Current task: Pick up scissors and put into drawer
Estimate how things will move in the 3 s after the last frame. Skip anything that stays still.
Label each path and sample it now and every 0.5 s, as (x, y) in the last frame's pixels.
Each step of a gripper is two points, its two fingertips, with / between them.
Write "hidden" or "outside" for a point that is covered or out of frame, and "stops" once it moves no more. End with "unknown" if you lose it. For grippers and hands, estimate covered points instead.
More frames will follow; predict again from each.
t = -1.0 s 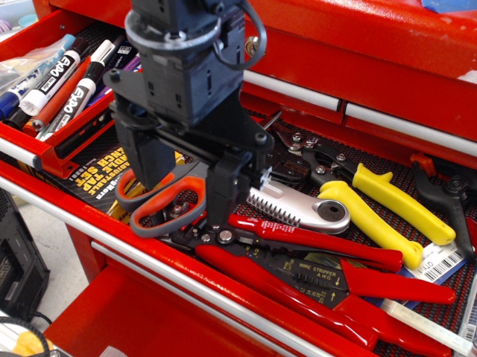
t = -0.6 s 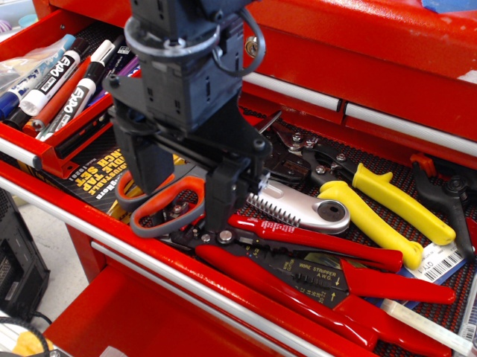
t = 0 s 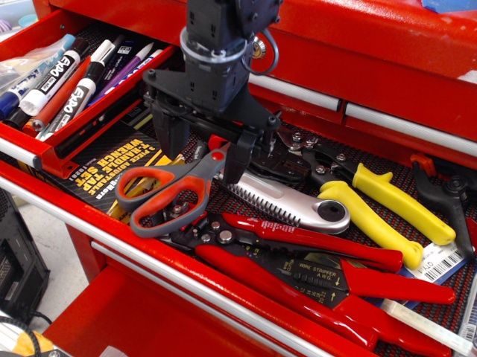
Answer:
orange and gray scissors: (185, 187) (185, 187) (185, 187) (182, 189) (165, 201) (90, 138) (45, 88)
black robot gripper: (173, 157)/(230, 184) (175, 159)/(228, 186) (177, 161)/(225, 189) (178, 169)/(219, 193) (178, 183)/(202, 197) (118, 145)/(132, 153) (49, 95)/(58, 102)

